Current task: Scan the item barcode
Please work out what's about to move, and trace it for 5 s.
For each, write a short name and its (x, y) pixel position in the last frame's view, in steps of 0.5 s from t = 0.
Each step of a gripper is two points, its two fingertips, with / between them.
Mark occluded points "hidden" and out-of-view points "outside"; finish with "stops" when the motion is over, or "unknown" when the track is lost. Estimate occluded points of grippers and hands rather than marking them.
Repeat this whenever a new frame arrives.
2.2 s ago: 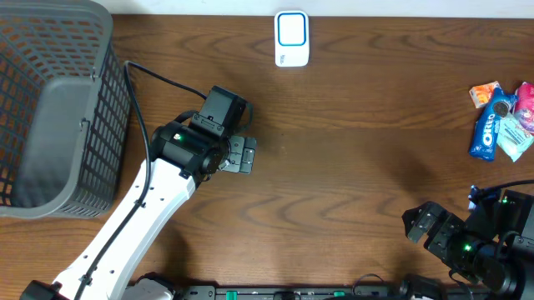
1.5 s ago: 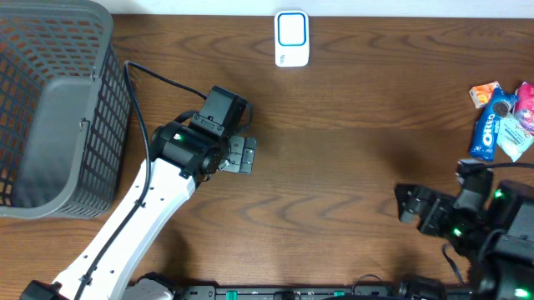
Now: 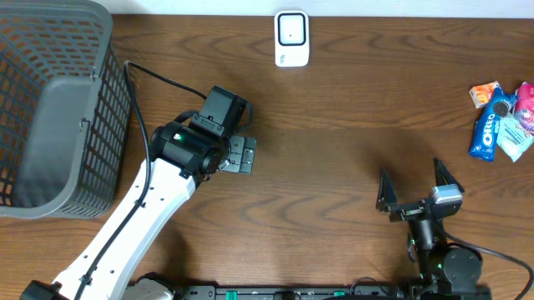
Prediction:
left gripper: (229, 167)/(232, 142) (229, 167)/(232, 142) (229, 167)/(232, 142) (229, 167)/(232, 142) (229, 167)/(232, 142) (229, 167)/(232, 142) (229, 167)/(232, 142) (224, 171)/(227, 147) (191, 175)/(212, 170) (164, 175)/(200, 180) (152, 171)/(194, 175)

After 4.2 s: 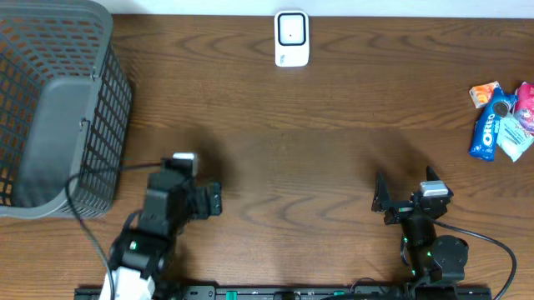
left gripper: (171, 177)/(204, 183) (159, 173)/(198, 178) (148, 170)/(191, 173) (139, 167)/(186, 169) (138, 167)/(186, 169) (135, 168)/(183, 168) stops

